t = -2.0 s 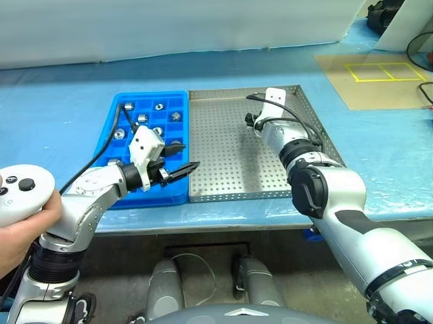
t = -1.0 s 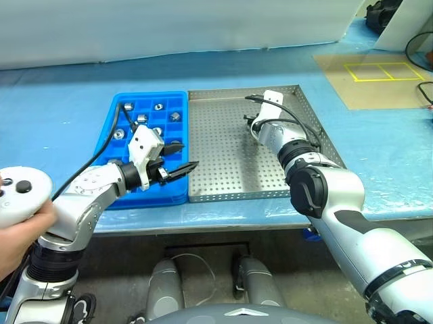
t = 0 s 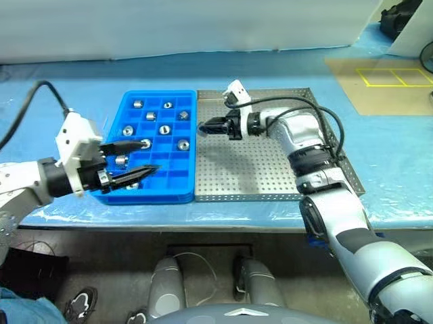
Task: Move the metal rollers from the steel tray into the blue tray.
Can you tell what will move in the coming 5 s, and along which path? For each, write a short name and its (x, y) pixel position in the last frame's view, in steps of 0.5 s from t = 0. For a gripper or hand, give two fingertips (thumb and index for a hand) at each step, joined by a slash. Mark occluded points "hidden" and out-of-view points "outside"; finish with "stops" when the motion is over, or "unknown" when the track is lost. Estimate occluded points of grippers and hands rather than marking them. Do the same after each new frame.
metal roller: (202, 129) (197, 162) (180, 173) (183, 177) (182, 176) (167, 180) (163, 181) stops
metal roller: hidden hidden (324, 138) (326, 138) hidden (290, 127) hidden hidden hidden hidden hidden
left gripper: (146, 144)/(161, 167) (143, 162)/(158, 184) (146, 164)/(160, 187) (151, 160)/(166, 182) (177, 137)/(191, 158) (207, 139)/(216, 161) (219, 144)/(227, 166) (217, 145)/(226, 167) (219, 139)/(228, 160) (220, 138)/(230, 159) (222, 142)/(231, 162)
right gripper: (200, 129)/(203, 124) (192, 163)/(195, 156) (175, 173)/(178, 165) (172, 160)/(176, 148) (203, 103)/(211, 93) (269, 110)/(284, 104) (282, 119)/(302, 115) (279, 126)/(297, 120) (280, 129)/(298, 123) (286, 129)/(300, 123) (284, 128)/(296, 124)

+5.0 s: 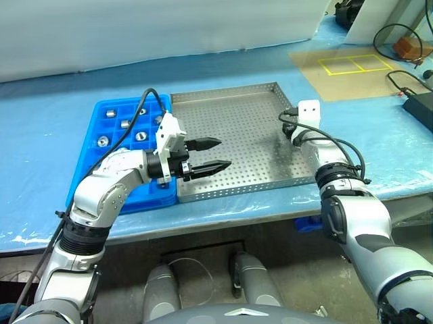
left gripper: (222, 142)/(231, 162) (222, 143)/(231, 164) (223, 141)/(233, 162) (223, 140)/(233, 161) (219, 139)/(230, 159) (215, 139)/(227, 159) (215, 136)/(227, 157) (215, 133)/(227, 154) (216, 131)/(228, 152) (217, 127)/(229, 148) (210, 127)/(222, 147)
right gripper: (284, 128)/(296, 124) (281, 128)/(292, 124) (258, 127)/(269, 122) (252, 117)/(263, 113) (240, 112)/(252, 108) (243, 109)/(255, 105) (238, 102)/(263, 99) (242, 100)/(268, 96) (244, 100)/(270, 96) (245, 98)/(270, 94) (250, 101)/(275, 96)

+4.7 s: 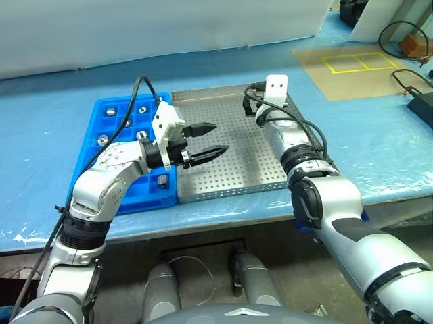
metal roller: (163, 180) (165, 179) (166, 179) (169, 178) stops
metal roller: hidden hidden (264, 92) (268, 93) (268, 93) (266, 95) (263, 97) (250, 124) hidden hidden (248, 146)
left gripper: (217, 126)/(229, 146) (205, 127)/(217, 147) (193, 129)/(205, 148) (177, 136)/(188, 156) (172, 134)/(183, 155) (173, 134)/(184, 154) (175, 134)/(186, 155) (177, 135)/(188, 156) (180, 135)/(191, 156) stops
right gripper: (245, 97)/(271, 93) (253, 103)/(277, 98) (261, 109)/(284, 103) (258, 110)/(281, 102) (250, 114)/(274, 105) (245, 134)/(263, 121) (240, 158)/(250, 140) (241, 155)/(252, 138) (233, 150)/(247, 133) stops
hand on the right: outside outside outside outside (376, 132)/(354, 124) (333, 118)/(318, 111) (280, 102)/(272, 94) (255, 124)/(246, 118) (321, 143)/(299, 138) outside outside

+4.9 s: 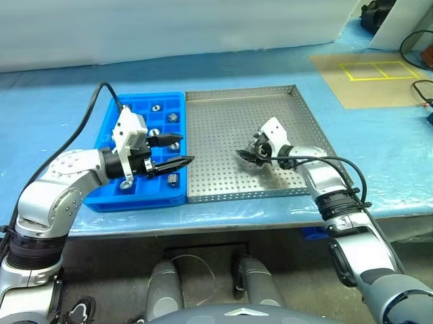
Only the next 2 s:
metal roller: (254, 146) (225, 143) (197, 140) (167, 143) (155, 151)
left gripper: (184, 137)/(195, 157) (169, 138)/(180, 158) (154, 139)/(164, 159) (133, 146)/(146, 165) (123, 155)/(142, 173)
right gripper: (236, 151)/(254, 136) (211, 149)/(224, 134) (185, 147)/(194, 133) (158, 151)/(165, 137) (146, 158)/(155, 144)

